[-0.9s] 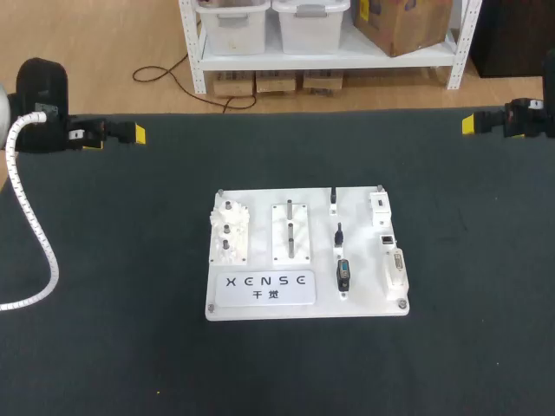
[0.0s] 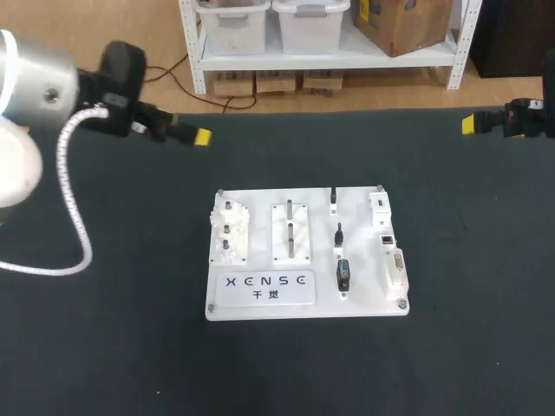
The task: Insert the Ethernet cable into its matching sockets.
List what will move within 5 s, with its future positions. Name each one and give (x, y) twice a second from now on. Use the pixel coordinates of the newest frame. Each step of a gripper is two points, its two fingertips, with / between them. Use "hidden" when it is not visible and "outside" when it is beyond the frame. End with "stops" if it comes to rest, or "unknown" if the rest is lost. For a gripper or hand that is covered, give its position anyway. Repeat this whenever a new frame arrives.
robot's left gripper: (170, 121)/(202, 137) (254, 153)/(267, 186) (268, 182)/(262, 226) (262, 216)/(262, 261) (254, 218)/(259, 264) stops
robot's right gripper: (466, 129)/(504, 132) (466, 129)/(504, 132) (466, 129)/(504, 132) (466, 129)/(504, 132) (466, 129)/(504, 132) (429, 123)/(470, 122) (366, 176)/(416, 173) (327, 222)/(380, 212) (318, 235)/(370, 227) (324, 239)/(358, 235) (337, 237)/(344, 236)

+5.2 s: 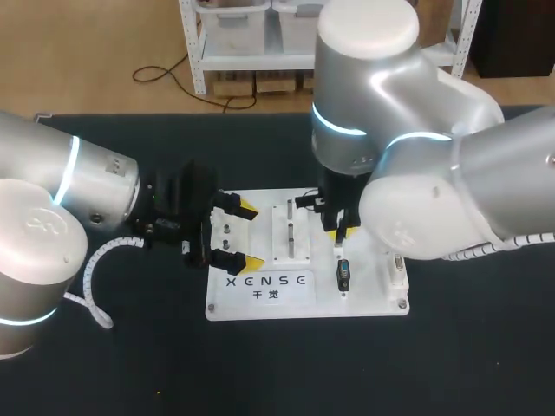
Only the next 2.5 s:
black Ethernet plug: (340, 234) (362, 230) (385, 226) (389, 227) stops
robot's right gripper: (336, 235)/(344, 234) (359, 223)/(366, 222) (384, 227)/(392, 226) (386, 229)/(394, 228) stops

